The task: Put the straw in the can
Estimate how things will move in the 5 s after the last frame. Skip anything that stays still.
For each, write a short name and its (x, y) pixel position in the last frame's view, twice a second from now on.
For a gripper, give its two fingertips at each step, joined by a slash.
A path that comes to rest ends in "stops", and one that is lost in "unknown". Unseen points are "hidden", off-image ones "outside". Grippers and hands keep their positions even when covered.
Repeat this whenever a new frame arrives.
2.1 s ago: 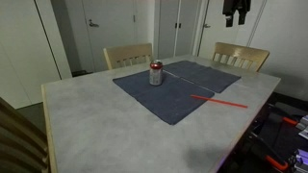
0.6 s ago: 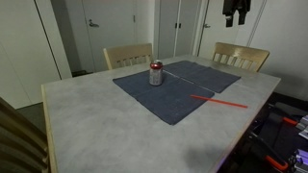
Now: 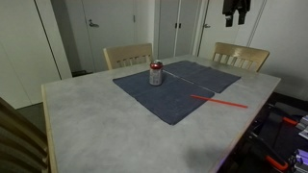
gripper: (240, 24)/(230, 26) (239, 25)/(229, 28) (231, 31)/(223, 34) (223, 38)/(216, 41) (220, 42)/(214, 44) (216, 44)/(210, 47) (208, 53)/(202, 56) (205, 60)/(201, 63) (201, 68)/(199, 74) (191, 76)/(190, 83) (189, 83)/(187, 89)

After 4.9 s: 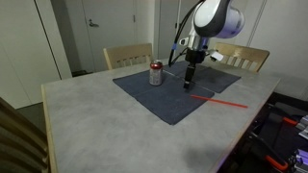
gripper: (188, 82)/(186, 88) (194, 90)/(190, 95) (196, 91)/(194, 97) (196, 89)/(196, 97) (197, 90)/(197, 99) (196, 91)/(196, 100) (196, 94)/(195, 98) (195, 96)/(195, 97) (196, 100)/(196, 101) (196, 97)/(195, 98) (195, 89)/(195, 89)

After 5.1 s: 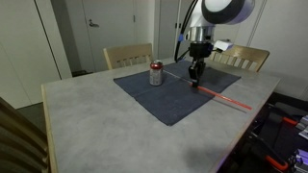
red straw: (220, 96) (222, 91) (218, 88) (210, 74) (203, 64) (195, 58) (188, 52) (177, 43) (165, 31) (150, 16) (141, 7)
gripper: (195, 86)/(195, 87) (197, 79)/(196, 80) (195, 77)/(194, 77) (192, 64)/(192, 64) (180, 47)/(179, 48) (174, 40)/(173, 41) (172, 38)/(172, 38) (164, 26)/(163, 27) (156, 12)/(155, 13) outside outside

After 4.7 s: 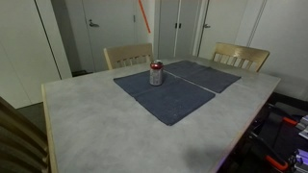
red straw: (141, 7) (140, 7) (139, 8) (141, 8) (146, 14) (150, 20) (153, 31) (157, 38) (159, 42) (156, 42) (155, 39)
gripper: outside outside outside outside outside outside (149, 11)/(148, 10) (154, 17)/(153, 16) (155, 23)/(154, 22) (153, 22)/(152, 22) (151, 19)/(150, 18)

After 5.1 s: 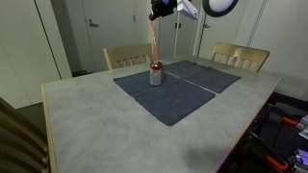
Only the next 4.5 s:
red straw: (154, 38) (157, 38) (156, 37) (155, 39) (155, 42) (155, 44) (159, 52) stops
gripper: (151, 18)/(150, 18) (153, 17)/(152, 17) (153, 14)/(152, 14) (152, 18)/(151, 18) (151, 22)/(150, 22) (151, 23)/(150, 23) (153, 24)/(149, 22) (157, 24)/(146, 20) (157, 21)/(146, 17) (158, 17)/(147, 12)

